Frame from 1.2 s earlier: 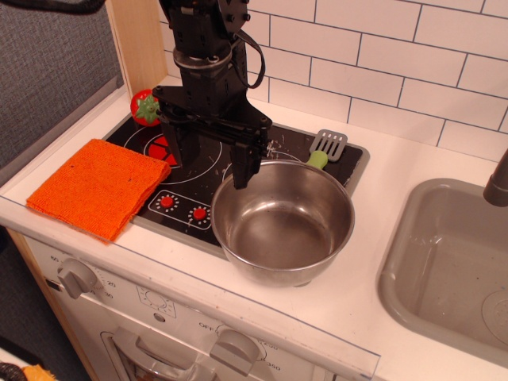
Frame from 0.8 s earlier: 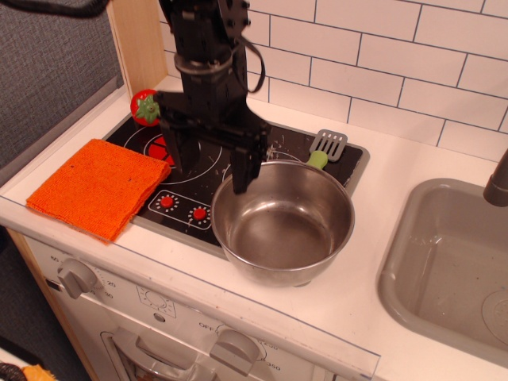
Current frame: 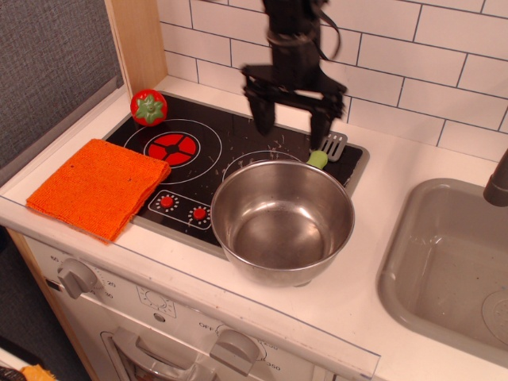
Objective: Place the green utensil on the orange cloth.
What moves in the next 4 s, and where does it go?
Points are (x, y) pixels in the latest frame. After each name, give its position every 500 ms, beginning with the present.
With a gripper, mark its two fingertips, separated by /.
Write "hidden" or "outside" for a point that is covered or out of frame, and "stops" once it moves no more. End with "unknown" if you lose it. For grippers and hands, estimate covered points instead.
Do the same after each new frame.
green-handled grey spatula: (321, 156) (321, 156) (319, 157) (311, 139) (249, 90) (157, 126) (100, 152) (94, 166) (90, 175)
black robot gripper: (264, 133)/(316, 148) (296, 159)/(334, 172) (300, 166)/(327, 175) (295, 151)/(321, 159) (237, 98)/(261, 106) (143, 135)/(168, 143) (83, 155)/(113, 165) (73, 152)/(114, 166) (67, 151)/(114, 167)

